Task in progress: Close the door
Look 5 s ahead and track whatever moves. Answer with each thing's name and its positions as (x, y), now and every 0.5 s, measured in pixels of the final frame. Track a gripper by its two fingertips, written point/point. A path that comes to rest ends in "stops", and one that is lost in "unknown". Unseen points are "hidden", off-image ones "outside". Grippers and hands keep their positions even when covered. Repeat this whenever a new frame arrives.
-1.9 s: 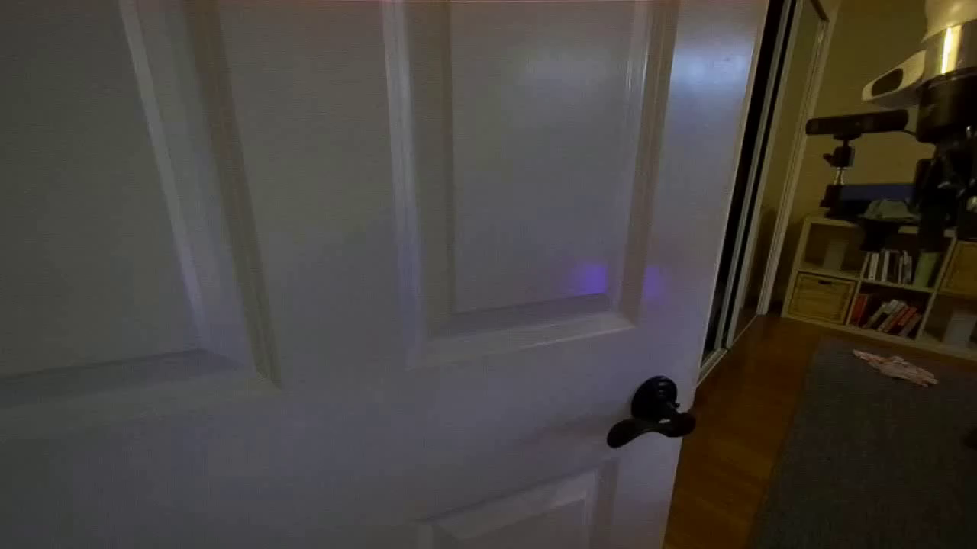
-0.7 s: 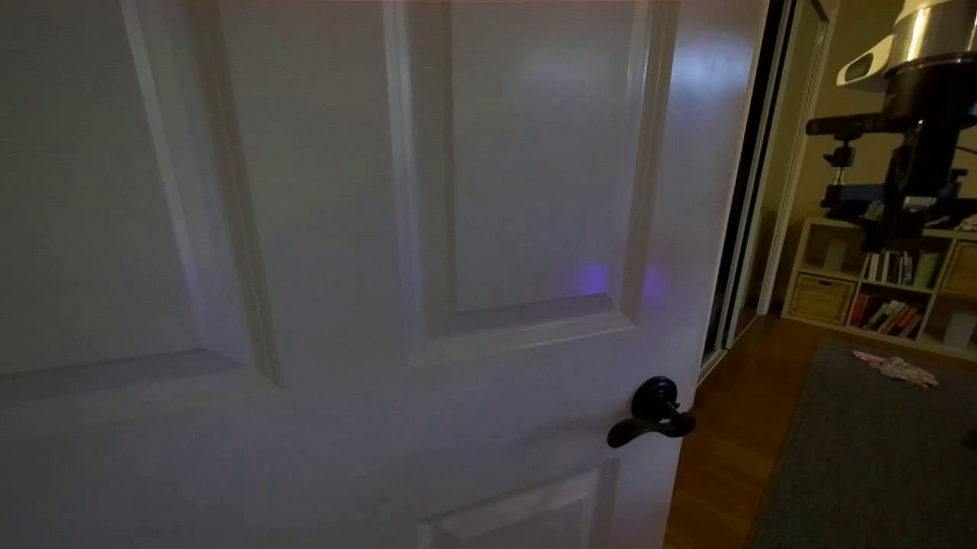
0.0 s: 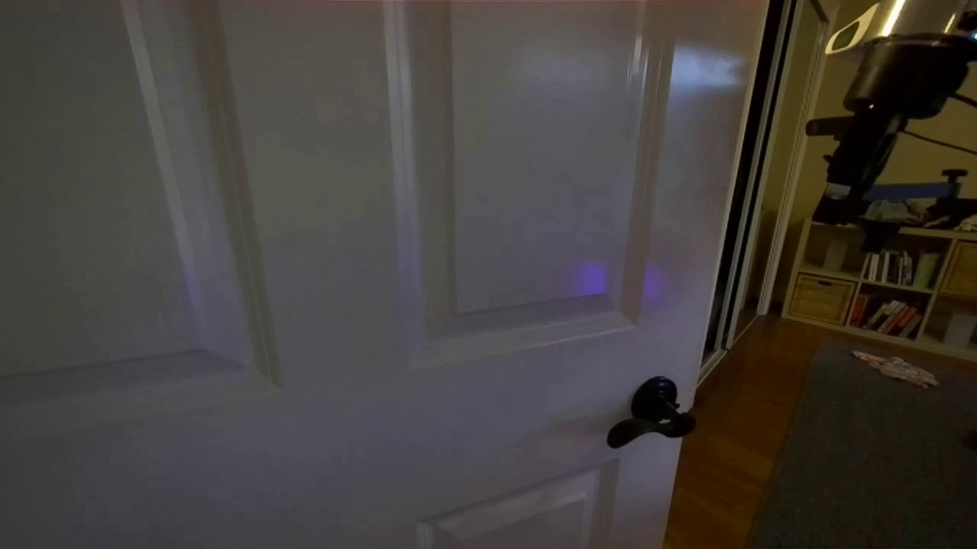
white panelled door: (360, 268) (360, 268) (360, 268) (360, 268) (344, 268) (323, 269) (306, 270) (292, 270) (283, 271) (277, 271) (273, 271)
gripper: (834, 222)/(823, 223) (800, 211)/(783, 212) (761, 192)/(751, 189) (722, 165)/(721, 165) (676, 147)/(675, 147) (646, 176)/(645, 176) (611, 167)/(610, 167) (656, 185)/(655, 185) (707, 215)/(707, 215) (690, 205)/(690, 205) (648, 184)/(648, 185)

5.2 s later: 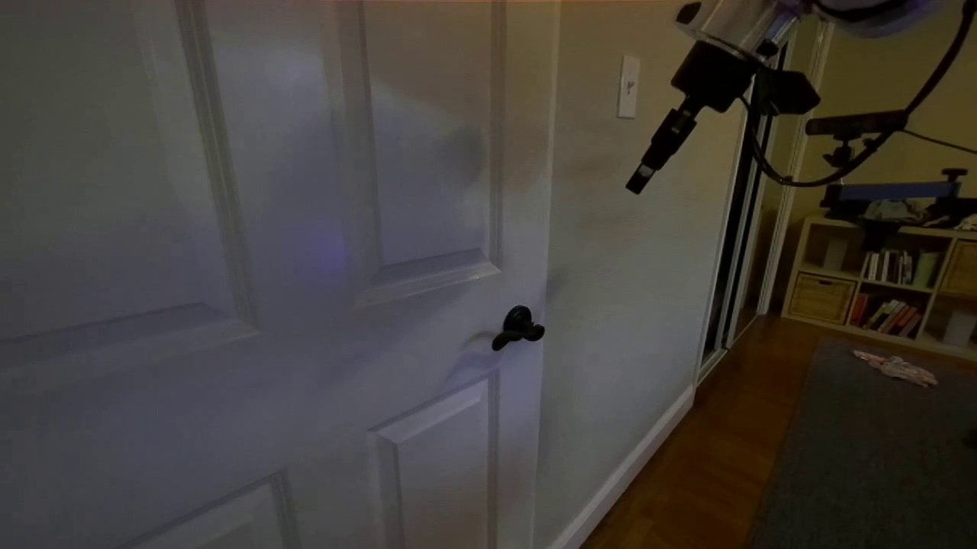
gripper: (632, 189)/(632, 190) (598, 207)/(598, 207) (564, 201)/(563, 201) (546, 195)/(546, 195) (534, 199)/(534, 199) (531, 202)/(530, 202) (529, 202)/(529, 202) (526, 202)/(525, 202) (520, 185)/(519, 185) (520, 174)/(519, 174) (546, 187)/(545, 187)

